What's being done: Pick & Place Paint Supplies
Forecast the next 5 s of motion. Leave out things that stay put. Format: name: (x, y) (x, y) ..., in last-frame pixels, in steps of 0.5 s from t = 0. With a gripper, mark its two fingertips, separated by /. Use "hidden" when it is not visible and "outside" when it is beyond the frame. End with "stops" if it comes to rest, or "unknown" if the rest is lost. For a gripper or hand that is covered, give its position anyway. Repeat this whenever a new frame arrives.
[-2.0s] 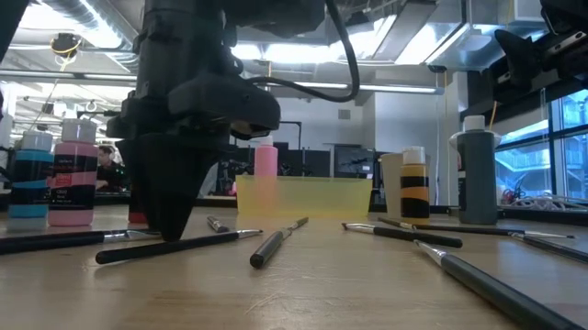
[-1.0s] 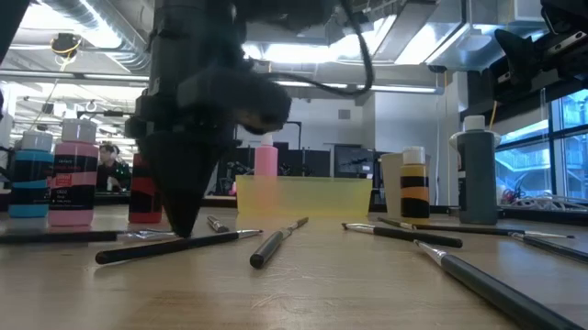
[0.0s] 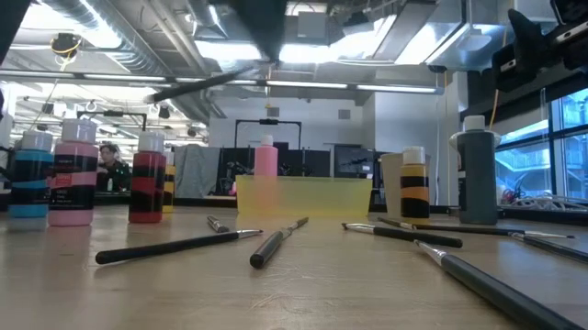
robot's left gripper: (276, 61)/(276, 61) outside outside outside outside outside outside outside outside outside outside
robot's right gripper: outside/(512, 12) outside outside outside outside outside outside outside outside outside outside

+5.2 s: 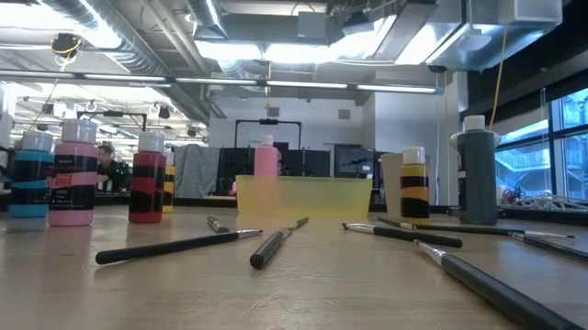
black-handled paintbrush: hidden hidden (372, 44) (422, 54) (424, 78) (414, 94) (407, 106) (407, 108) (407, 108) (406, 141) (405, 174)
robot's right gripper: outside outside (352, 37)/(352, 38) (406, 50)/(406, 51) (405, 69)/(404, 69) (395, 88)/(395, 89) (390, 101)/(389, 101) (389, 102)/(389, 103) (389, 102)/(389, 103) (391, 105)/(388, 108) (391, 84)/(388, 87)

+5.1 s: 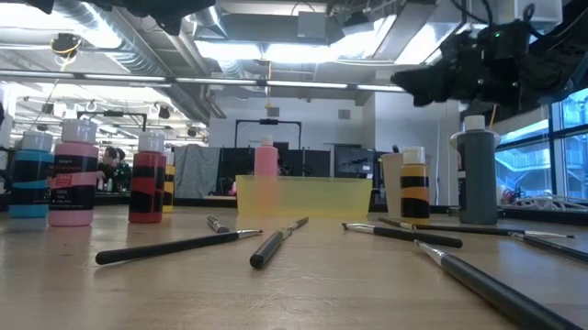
dark gray paint bottle: (477, 172) (477, 172) (477, 172) (477, 172) (477, 172) (477, 172) (477, 172) (477, 168) (476, 156) (476, 144) (466, 108)
robot's right gripper: (393, 75)/(390, 78) (416, 32)/(405, 42) outside/(435, 6) (482, 46)/(480, 66) (466, 73)/(467, 91) (471, 106)/(473, 119) (467, 125)/(471, 136) (467, 130)/(470, 137) (475, 133)/(477, 138) (480, 123)/(480, 128) (466, 62)/(465, 70)

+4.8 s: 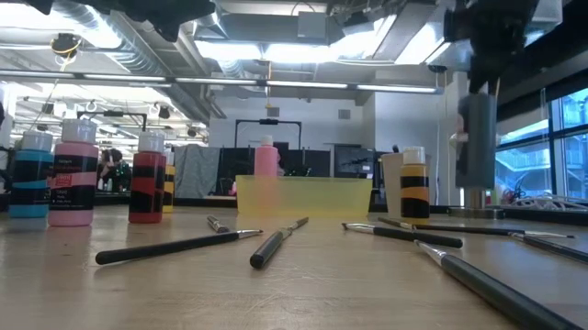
dark gray paint bottle: (476, 137) (426, 87) (363, 83) (344, 104) (339, 139) (339, 164) (340, 175) (338, 177) stops
robot's left gripper: (215, 8)/(211, 0) (215, 7)/(211, 0) (212, 1)/outside (209, 10)/(203, 1) (209, 10)/(203, 1) (208, 14)/(202, 5) (207, 16)/(202, 8) (207, 16)/(202, 8) (206, 21)/(200, 12) stops
robot's right gripper: (471, 91)/(471, 97) (430, 31)/(428, 41) (361, 49)/(362, 54) (342, 70)/(345, 74) (332, 108)/(337, 111) (336, 135)/(341, 137) (333, 145)/(338, 147) (332, 146)/(337, 147) (331, 149)/(336, 151) (328, 148)/(338, 152) (332, 150)/(343, 151)

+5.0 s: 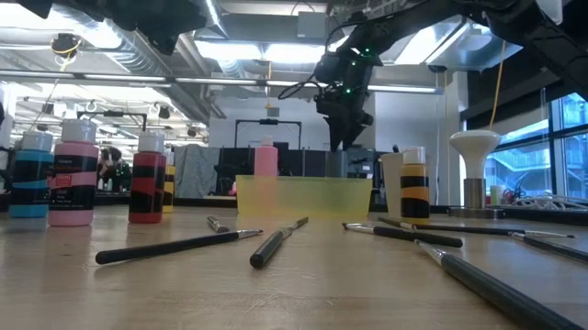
robot's left gripper: (206, 22)/(200, 14) (206, 22)/(200, 14) (204, 27)/(198, 18) (208, 71)/(203, 65) (218, 61)/(212, 55) (231, 38)/(224, 34) (225, 49)/(213, 45) (221, 130)/(206, 131) (234, 182)/(218, 184) (224, 211)/(204, 215) (232, 206)/(214, 211)
robot's right gripper: (332, 150)/(343, 151) (331, 117)/(341, 118) (346, 47)/(349, 63) outside/(365, 6) outside outside outside outside outside outside outside

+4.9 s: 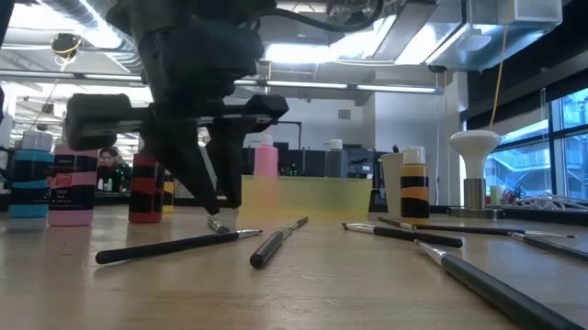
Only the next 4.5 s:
black-handled paintbrush: (216, 225) (216, 225) (216, 225) (216, 225) (216, 225) (216, 225) (212, 224) (195, 219) (209, 154) (242, 48)
robot's left gripper: (236, 208)/(218, 213) (233, 205)/(215, 210) (237, 211)/(219, 217) (235, 211)/(217, 216) (235, 226)/(217, 232) (235, 226)/(217, 232) (232, 241)/(214, 247) (215, 250)/(207, 252) (220, 235)/(220, 235) (298, 31)/(298, 31)

